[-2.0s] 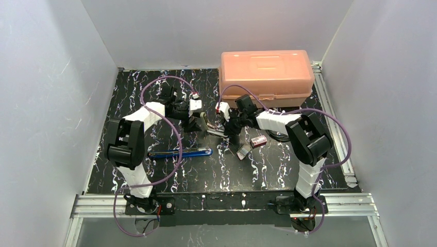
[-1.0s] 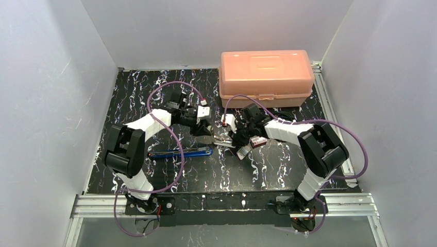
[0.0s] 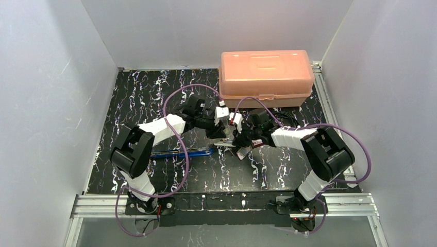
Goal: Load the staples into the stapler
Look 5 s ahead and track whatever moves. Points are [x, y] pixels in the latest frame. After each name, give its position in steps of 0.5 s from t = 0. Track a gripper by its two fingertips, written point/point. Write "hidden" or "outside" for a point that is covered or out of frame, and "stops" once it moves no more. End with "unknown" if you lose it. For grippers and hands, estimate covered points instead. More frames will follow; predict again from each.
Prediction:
small beige stapler: [226, 139] [228, 139] [227, 140] [227, 141] [227, 141] [227, 140] [227, 136] [227, 127] [229, 123] [231, 120] [233, 119]
left gripper: [221, 139]/[225, 132] [219, 146]/[223, 138] [218, 145]/[221, 138] [216, 145]/[219, 137] [217, 145]/[220, 137] [218, 144]/[221, 137] [219, 141]/[221, 133] [220, 132]/[222, 124] [222, 129]/[223, 121] [225, 126]/[225, 118] [227, 125]/[227, 117]
right gripper: [234, 147]/[236, 141] [234, 147]/[236, 140] [234, 147]/[236, 139] [234, 148]/[236, 138] [237, 146]/[238, 136] [240, 145]/[240, 135] [242, 139]/[241, 129] [242, 125]/[241, 119] [237, 118]/[238, 113] stops

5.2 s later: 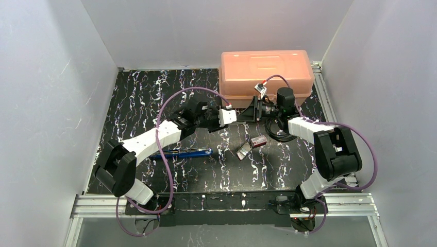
small beige stapler: [234, 119] [235, 120] [228, 121] [210, 121] [207, 125] [203, 128] stops
blue stapler: [180, 154] [180, 154] [180, 154] [180, 154] [180, 154] [180, 154] [180, 154] [180, 154] [181, 154] [185, 154] [189, 155]
left gripper: [228, 125]/[228, 117] [229, 125]/[229, 117] [221, 126]/[222, 118] [204, 127]/[206, 118] [201, 129]/[203, 121] [198, 132]/[200, 123] [177, 134]/[182, 126] [148, 137]/[157, 129] [135, 146]/[146, 140] [132, 153]/[144, 148] [141, 159]/[152, 153]
right gripper: [237, 121]/[238, 115] [238, 122]/[239, 115] [236, 124]/[239, 118] [243, 130]/[247, 124] [246, 133]/[250, 126] [249, 136]/[252, 128] [234, 142]/[239, 136] [211, 151]/[217, 148] [206, 158]/[208, 150] [210, 157]/[212, 150] [215, 158]/[216, 150]

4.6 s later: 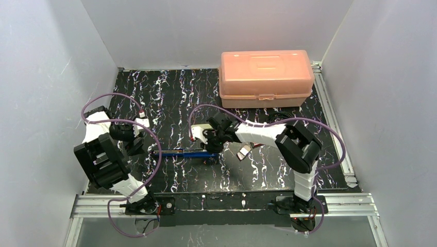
blue stapler: [186, 154] [191, 155] [194, 155] [195, 153] [200, 150] [204, 149] [206, 150] [206, 150] stops
left gripper: [132, 155]/[143, 150] [144, 160]/[155, 154] [153, 161]/[162, 154] [159, 154]/[165, 148] [172, 144]/[178, 138] [190, 141]/[195, 135] [202, 143]/[206, 138] [207, 146]/[211, 140] [195, 151]/[201, 143] stops
right gripper: [212, 157]/[213, 149] [216, 158]/[217, 151] [219, 159]/[220, 151] [220, 158]/[221, 150] [222, 156]/[223, 149] [221, 157]/[222, 149] [220, 157]/[221, 149] [219, 157]/[220, 149] [222, 155]/[223, 147] stops

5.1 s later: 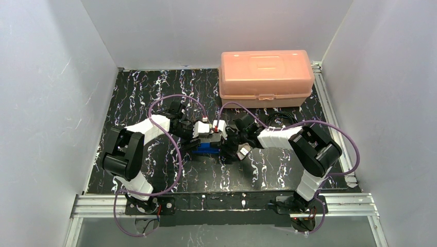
blue stapler: [208, 148] [208, 148] [209, 148] [210, 147] [211, 141] [217, 133] [221, 127] [223, 125] [223, 125] [223, 126] [220, 133]
left gripper: [192, 151]/[199, 143] [195, 151]/[201, 143] [198, 151]/[202, 143] [201, 151]/[204, 143] [205, 145]/[207, 137] [211, 138]/[212, 130] [213, 133]/[213, 124] [217, 131]/[217, 122] [218, 132]/[218, 122] [219, 132]/[219, 123] [216, 138]/[217, 129]
right gripper: [224, 156]/[223, 145] [225, 149]/[225, 138] [226, 142]/[227, 132] [227, 135]/[229, 126] [227, 130]/[230, 124] [228, 126]/[231, 120] [229, 128]/[231, 122] [228, 128]/[230, 122] [227, 129]/[229, 123] [227, 129]/[229, 123] [232, 129]/[234, 123]

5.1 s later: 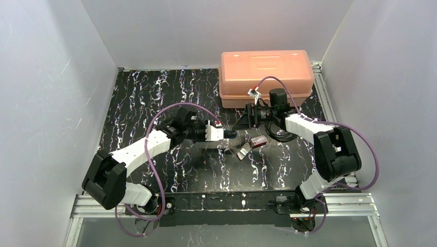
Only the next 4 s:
blue stapler: [220, 134] [207, 145] [201, 150] [199, 152] stops
left gripper: [216, 139]/[216, 130] [200, 149]/[203, 141] [193, 154]/[197, 146] [190, 156]/[194, 148] [189, 157]/[193, 149] [189, 160]/[193, 151] [185, 160]/[192, 148] [183, 146]/[195, 135] [183, 124]/[190, 106]
right gripper: [232, 129]/[235, 123] [239, 133]/[243, 127] [247, 139]/[251, 131] [251, 146]/[254, 138] [252, 147]/[255, 139] [252, 147]/[255, 139] [252, 146]/[255, 138] [259, 133]/[255, 121] [266, 117]/[260, 103]

